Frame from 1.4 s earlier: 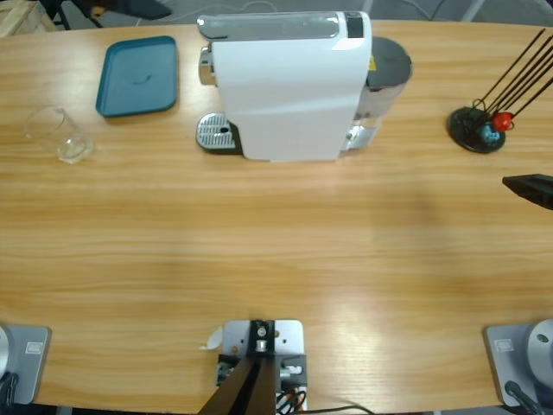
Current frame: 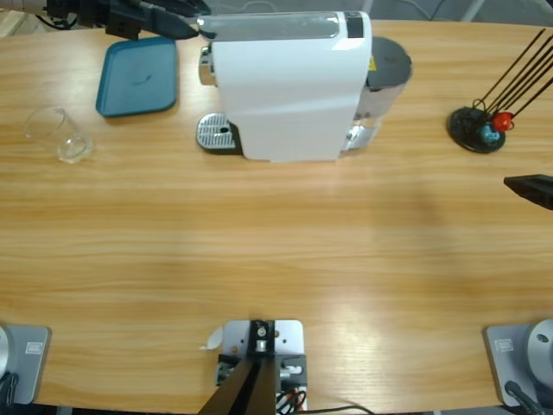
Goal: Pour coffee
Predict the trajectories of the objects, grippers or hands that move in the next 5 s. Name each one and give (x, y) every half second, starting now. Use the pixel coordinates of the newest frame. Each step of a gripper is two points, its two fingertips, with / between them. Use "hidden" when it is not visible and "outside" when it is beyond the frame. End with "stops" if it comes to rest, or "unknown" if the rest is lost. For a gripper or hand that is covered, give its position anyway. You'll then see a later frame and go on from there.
silver coffee machine lever: (268, 27) (269, 26) (304, 13) (331, 9) stops
red coffee capsule: (502, 121) (502, 121) (502, 121) (502, 121) (502, 121) (502, 121) (502, 121) (502, 121) (502, 121) (507, 116) (524, 100)
robot's left gripper: (180, 24)/(187, 11) (187, 14)/(187, 14) outside outside (87, 81)/(127, 134) (51, 93)/(93, 141) (51, 96)/(94, 144) (54, 103)/(96, 150) (56, 106)/(97, 152) (57, 108)/(98, 154) (57, 112)/(99, 157)
robot's right gripper: (535, 186)/outside (536, 185)/outside (536, 186)/outside outside (524, 119)/outside (496, 128)/(529, 133) (496, 124)/(514, 127) (500, 125)/(518, 128) (509, 127)/(509, 127) (510, 125)/(510, 125) (550, 96)/(550, 96)

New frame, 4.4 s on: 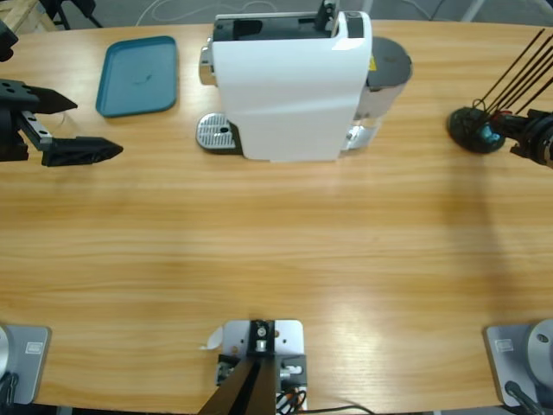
red coffee capsule: (503, 120) (524, 100) hidden (517, 30) (199, 12) (209, 13) (220, 5) (228, 7) (233, 15) (237, 20) hidden
robot's left gripper: (56, 105)/(98, 151) (60, 111)/(101, 156) (51, 122)/(92, 167) outside/(28, 181) outside/(4, 198) outside/(6, 202) outside/(7, 211) outside/(10, 213) outside/(15, 211) outside/(14, 209) outside/(18, 205)
robot's right gripper: (510, 126)/(510, 126) (537, 108)/(537, 108) outside outside outside outside outside outside (249, 8)/(249, 8) (244, 33)/outside outside

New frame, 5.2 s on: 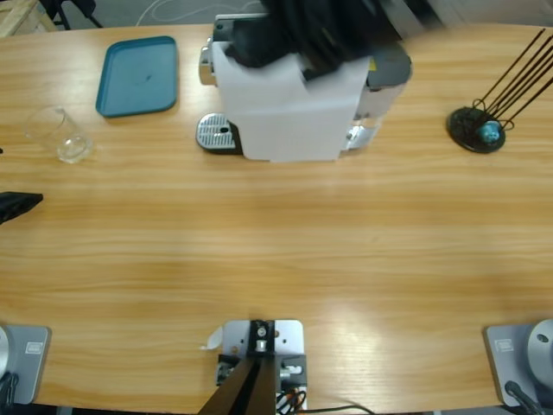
silver coffee machine lever: hidden hidden (325, 10) (308, 12) (269, 20) (268, 27) stops
robot's left gripper: outside/(11, 206) outside outside outside outside outside outside outside/(3, 142) outside/(40, 134) (29, 125)/(59, 132) (52, 128)/(52, 128)
robot's right gripper: (258, 52)/(258, 52) outside outside outside (205, 5)/(205, 5) (193, 9)/(267, 38) outside (404, 150)/(483, 90) (387, 134)/(470, 85) (365, 149)/(444, 100) (353, 163)/(430, 112)

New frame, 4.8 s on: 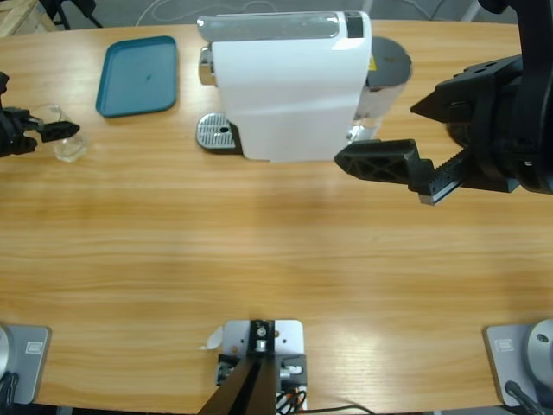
clear glass cup: (55, 133) (72, 117) (140, 101) (186, 108) (201, 111) (207, 112) stops
robot's left gripper: (51, 127)/(51, 127) (65, 109)/(65, 109) (139, 94)/(139, 94) (190, 98)/(190, 98) (204, 104)/(204, 104) (206, 79)/(211, 123) (201, 84)/(206, 127) (123, 88)/(131, 137) (89, 115)/(102, 172) (87, 116)/(102, 170) (91, 122)/(107, 171)
robot's right gripper: (358, 159)/(436, 108) (364, 172)/(438, 113) outside outside outside outside outside outside outside outside outside

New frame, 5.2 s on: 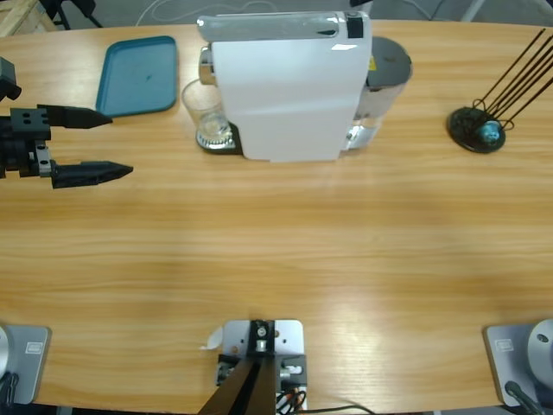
robot's left gripper: (92, 122)/(108, 172) (91, 121)/(108, 173) (91, 121)/(108, 172) (91, 121)/(108, 173) (91, 120)/(108, 172) (105, 134)/(118, 191) (93, 127)/(110, 183) (75, 117)/(101, 166) (72, 114)/(98, 165) (69, 109)/(95, 161) (66, 107)/(92, 161)
robot's right gripper: outside (360, 1)/outside outside outside outside (501, 199)/(544, 153) (506, 196)/(548, 146) (491, 197)/(533, 150) (481, 195)/(524, 150) (477, 198)/(520, 154) (477, 198)/(520, 154)

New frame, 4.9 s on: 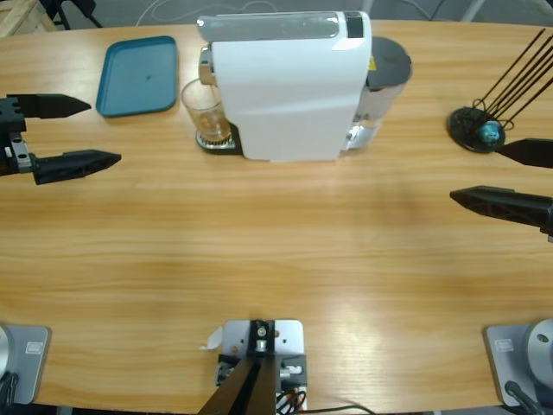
robot's left gripper: (68, 109)/(94, 161) (65, 107)/(91, 160) (65, 107)/(91, 160) (66, 107)/(91, 161) (66, 107)/(91, 161) (65, 103)/(92, 154) (95, 62)/(110, 112) (154, 64)/(155, 109) (168, 64)/(168, 107) (180, 70)/(181, 113) (189, 70)/(192, 113)
robot's right gripper: (477, 198)/(520, 154) (476, 198)/(520, 154) (476, 199)/(519, 155) (475, 198)/(518, 154) (475, 198)/(518, 154) (470, 199)/(513, 156) (462, 201)/(505, 160) (455, 203)/(498, 163) (450, 204)/(493, 165) stops

